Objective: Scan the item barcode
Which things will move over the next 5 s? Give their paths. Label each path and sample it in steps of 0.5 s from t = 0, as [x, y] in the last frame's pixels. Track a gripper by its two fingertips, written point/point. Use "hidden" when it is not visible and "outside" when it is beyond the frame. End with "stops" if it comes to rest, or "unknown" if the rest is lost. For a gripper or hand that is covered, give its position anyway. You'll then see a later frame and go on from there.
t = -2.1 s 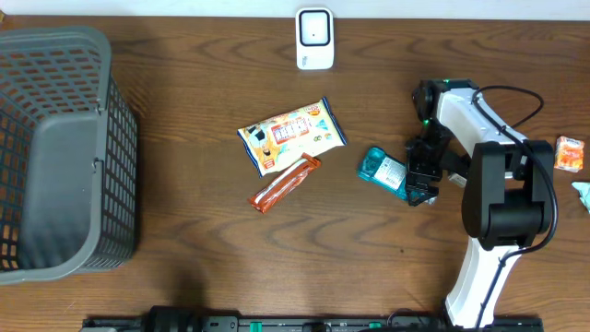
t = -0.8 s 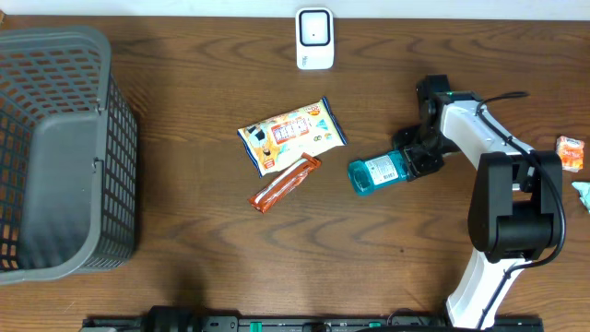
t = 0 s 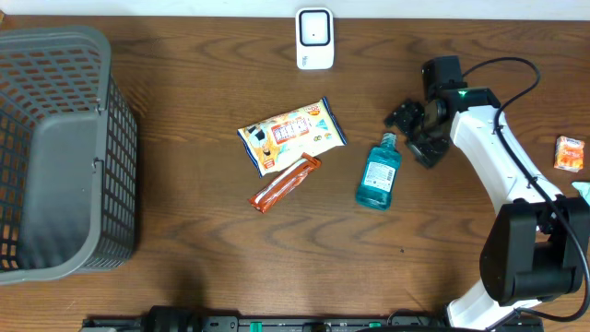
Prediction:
teal mouthwash bottle: [380, 174] [380, 174] [380, 174] [380, 174] [379, 175] [378, 174] [389, 144] hidden [383, 122] stops
robot's right gripper: [390, 125]/[417, 155] [369, 136]/[407, 158] [365, 128]/[407, 143] [371, 132]/[402, 141] [377, 141]/[397, 146] [379, 141]/[387, 143] [395, 97]/[404, 100] [396, 81]/[405, 83] [390, 86]/[399, 88] [383, 93]/[404, 99] [378, 91]/[409, 100]

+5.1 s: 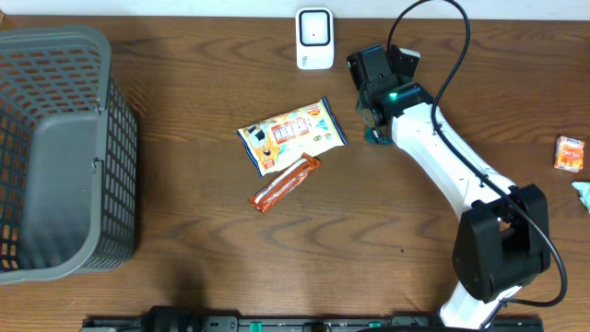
robot's right gripper: [377, 92]/[411, 102] [386, 89]/[433, 114] [372, 102]/[390, 145] [354, 94]/[376, 132] [361, 87]/[388, 122] [360, 92]/[391, 124] [361, 98]/[388, 133] [368, 102]/[391, 137] [377, 99]/[402, 133] [393, 93]/[416, 123] [392, 95]/[411, 116]

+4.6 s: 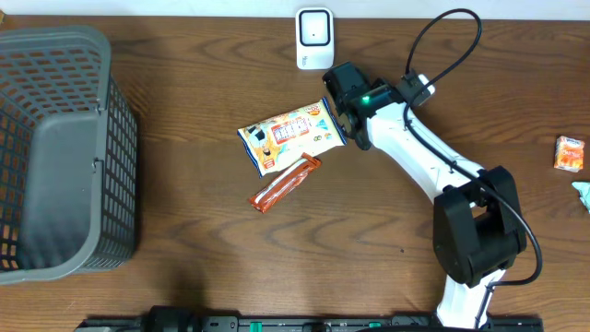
teal mouthwash bottle: hidden hidden [374, 125] [360, 131] [347, 137] [330, 75] [314, 38] [316, 30] [318, 21] [342, 28] [397, 59]
robot's right gripper: [395, 92]/[419, 122] [394, 97]/[410, 114] [399, 97]/[407, 106] [373, 108]/[385, 113] [346, 105]/[358, 109] [338, 39]/[346, 44] [329, 10]/[332, 15] [332, 5]/[334, 12] outside/[346, 4] [334, 3]/[338, 11] [414, 19]/[424, 23]

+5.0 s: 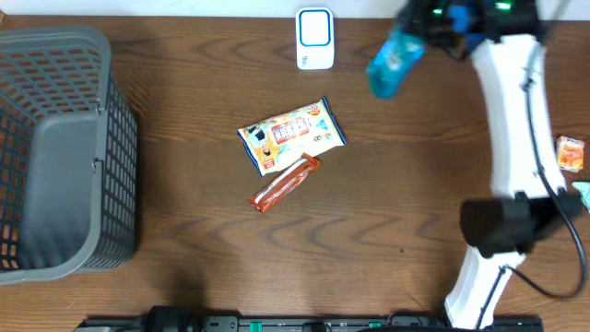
teal mouthwash bottle: [397, 59] [522, 88] [562, 129] [524, 134] [501, 137] [487, 139] stops
cream pouch with blue edges: [292, 136] [292, 136] [292, 136] [292, 136] [292, 136] [292, 136] [292, 136] [293, 138] [296, 150] [299, 161] [301, 164]
red wrapped snack bar: [285, 183] [285, 183] [285, 183] [285, 183] [285, 183] [285, 183] [285, 183] [285, 185] [283, 194] [282, 205] [285, 220]
robot's right gripper: [414, 19]/[424, 23] [550, 45]/[562, 50] outside outside [509, 50]/[544, 79] [303, 89]/[338, 97] [294, 115]/[314, 89] [294, 137]/[305, 102] [293, 130]/[295, 124] [295, 132]/[295, 132] [298, 139]/[321, 118]

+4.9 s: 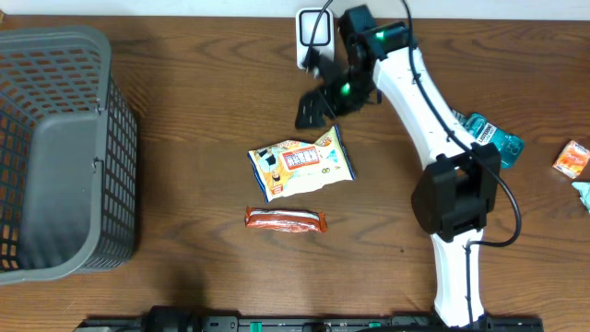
cream pouch with blue edges: [301, 164] [301, 164] [297, 165] [282, 146] [289, 135] [295, 147] [301, 148] [322, 154] [335, 158] [345, 161] [352, 164]
robot's right gripper: [298, 130]/[325, 115] [303, 160]/[309, 123] [307, 161]/[307, 152] [298, 152]/[298, 152] [301, 150]/[302, 151] [300, 160]/[300, 160] [308, 162]/[308, 162] [352, 141]/[378, 154] [349, 142]/[349, 142] [349, 172]/[349, 172] [371, 131]/[371, 131]

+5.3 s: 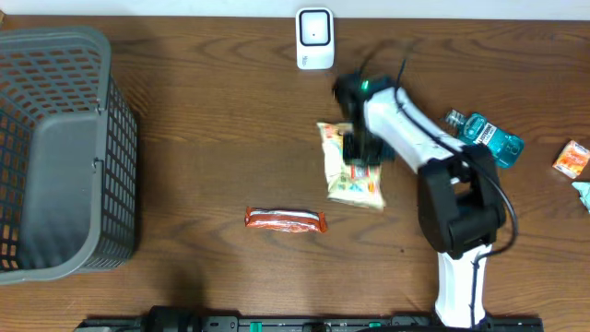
cream pouch with blue edges: [352, 166] [355, 172] [355, 175] [359, 177] [362, 182] [325, 199] [320, 193] [315, 187] [314, 183] [323, 183] [311, 194]
red wrapped snack bar: [285, 220] [285, 220] [285, 220] [285, 220] [283, 221] [277, 225] [276, 228] [275, 230] stops
robot's right gripper: [369, 170]/[369, 170] [369, 174]/[370, 174] [321, 167]/[363, 168] [334, 173]/[363, 172] [346, 189]/[346, 189] [319, 195]/[319, 195] [338, 158]/[338, 158] [307, 175]/[307, 175] [329, 182]/[329, 181] [341, 173]/[348, 173] [303, 182]/[318, 175]

